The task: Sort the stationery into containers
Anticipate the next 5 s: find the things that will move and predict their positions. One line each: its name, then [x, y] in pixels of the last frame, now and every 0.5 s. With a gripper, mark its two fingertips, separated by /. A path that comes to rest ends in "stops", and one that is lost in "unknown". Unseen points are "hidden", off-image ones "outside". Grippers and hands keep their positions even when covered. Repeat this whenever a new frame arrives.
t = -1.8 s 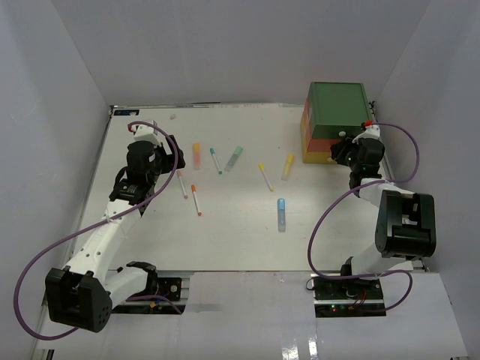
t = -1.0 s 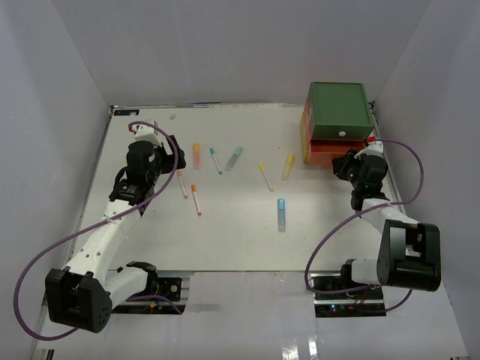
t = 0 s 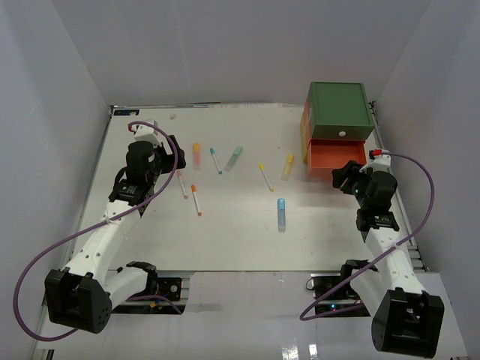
white marker with yellow cap: [266, 177] [266, 177] [266, 177] [266, 178] [265, 178] [269, 183] [301, 154] [349, 153] [347, 161] [345, 169] [345, 169]
robot's left gripper: [158, 155]/[182, 151] [158, 156]/[182, 151] [158, 158]/[182, 153] [158, 158]/[182, 153] [158, 158]/[182, 153] [158, 158]/[182, 153] [158, 158]/[182, 153] [158, 158]/[182, 153] [158, 158]/[182, 153] [162, 171]/[185, 165] [170, 187]/[189, 182]
robot's right gripper: [334, 170]/[348, 173] [299, 158]/[320, 152] [262, 169]/[281, 161] [257, 177]/[272, 172] [261, 178]/[268, 175] [265, 181]/[267, 180] [302, 155]/[305, 155] [351, 151]/[352, 152] [343, 140]/[353, 156] [320, 156]/[338, 160] [304, 181]/[320, 180]

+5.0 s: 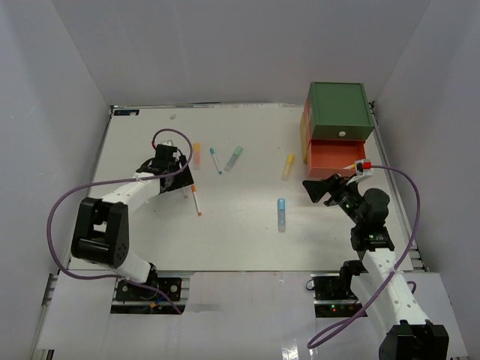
white marker with pink cap: [182, 184] [179, 184] [177, 183] [190, 173] [205, 164] [213, 170] [230, 170] [259, 168] [326, 155] [331, 163] [331, 166]
robot's left gripper: [169, 187]/[189, 181] [172, 186]/[182, 183] [176, 184]/[178, 183] [192, 167]/[193, 167] [207, 164]/[209, 164] [215, 168]/[216, 169] [216, 171]/[217, 172] [202, 166]/[220, 174] [189, 170]/[210, 171] [178, 175]/[200, 172] [174, 185]/[196, 179]
robot's right gripper: [304, 180]/[320, 179] [300, 186]/[317, 183] [293, 191]/[309, 186] [246, 200]/[260, 190] [217, 162]/[231, 155] [208, 161]/[221, 156] [214, 161]/[216, 161] [254, 160]/[256, 159] [334, 146]/[336, 148] [344, 145]/[354, 154] [345, 148]/[366, 160]

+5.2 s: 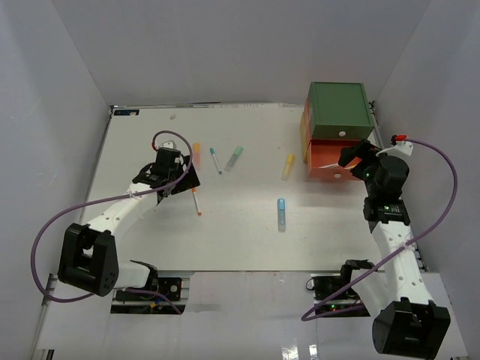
white marker with orange cap: [197, 200] [197, 200] [195, 200] [210, 186] [224, 177] [225, 181] [250, 172] [307, 155] [331, 160] [324, 164] [323, 164]
robot's left gripper: [175, 188]/[196, 181] [185, 206]/[201, 201] [193, 203]/[195, 202] [212, 177]/[213, 178] [222, 183]/[224, 185] [223, 184]/[224, 185] [217, 177]/[229, 190] [197, 176]/[218, 184] [190, 179]/[212, 184] [194, 174]/[216, 172] [204, 159]/[219, 154]
robot's right gripper: [344, 149]/[366, 160] [326, 162]/[347, 168] [315, 165]/[335, 168] [277, 172]/[293, 166] [234, 181]/[248, 173] [222, 174]/[231, 170] [235, 169]/[237, 169] [327, 141]/[329, 142] [333, 145]/[345, 151] [347, 143]/[368, 149] [326, 156]/[345, 159]

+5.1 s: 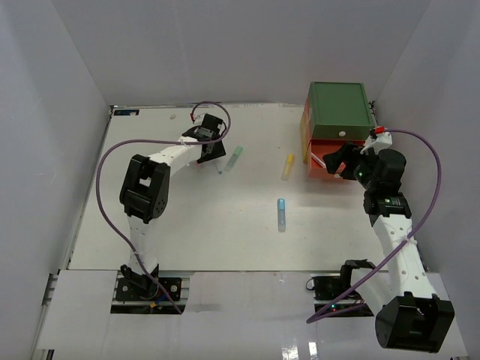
white marker with orange cap: [323, 164] [323, 164] [323, 164] hidden [323, 164] [323, 164] [323, 164] [323, 164] [323, 164] [328, 154] [330, 151]
white marker with teal cap: [216, 161] [213, 165] [213, 177] [222, 180] [227, 182] [228, 182] [232, 182] [275, 168] [330, 154] [330, 164] [328, 167]
robot's left gripper: [205, 159]/[219, 155] [212, 162]/[214, 161] [213, 176]/[214, 176] [226, 180]/[227, 181] [227, 182]/[228, 183] [228, 183]/[229, 184] [227, 183]/[230, 187] [218, 172]/[233, 190] [176, 162]/[199, 164] stops
robot's right gripper: [325, 156]/[343, 159] [323, 155]/[341, 157] [301, 162]/[317, 160] [249, 176]/[261, 171] [231, 174]/[243, 170] [229, 175]/[236, 172] [231, 175]/[232, 174] [269, 160]/[271, 160] [345, 147]/[347, 148] [351, 146]/[362, 153] [340, 180]/[352, 185]

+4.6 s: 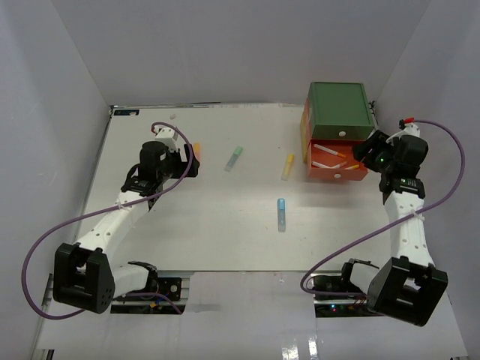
orange drawer: [337, 157] [337, 157] [336, 152] [335, 143] [334, 136] [333, 133] stops
white marker with teal cap: [328, 167] [328, 166] [328, 162] [329, 155] hidden hidden hidden hidden hidden hidden hidden
robot's right gripper: [353, 148]/[366, 154] [336, 180]/[349, 185] [332, 171]/[344, 175] [332, 158]/[344, 161] [331, 152]/[341, 156] [331, 147]/[341, 152] [332, 143]/[342, 149] [333, 146]/[348, 153] [331, 160]/[345, 170] [326, 163]/[336, 175] [328, 154]/[335, 162]

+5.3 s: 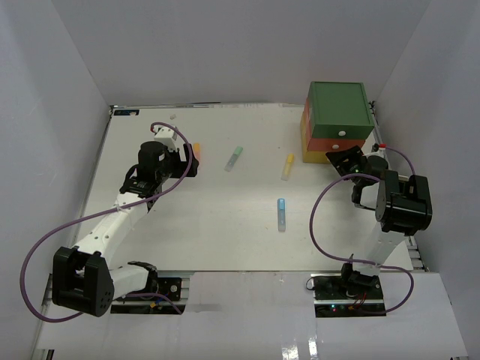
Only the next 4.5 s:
yellow drawer: [328, 143] [328, 143] [328, 143] [328, 147] [329, 154] [329, 164] [329, 168] stops
robot's right gripper: [328, 153]/[334, 161] [328, 154]/[333, 161] [327, 153]/[331, 159] [329, 156]/[331, 159] [329, 168]/[330, 171] [328, 179]/[330, 182] [327, 181]/[336, 189] [306, 177]/[322, 180] [273, 201]/[290, 199] [278, 205]/[284, 204]

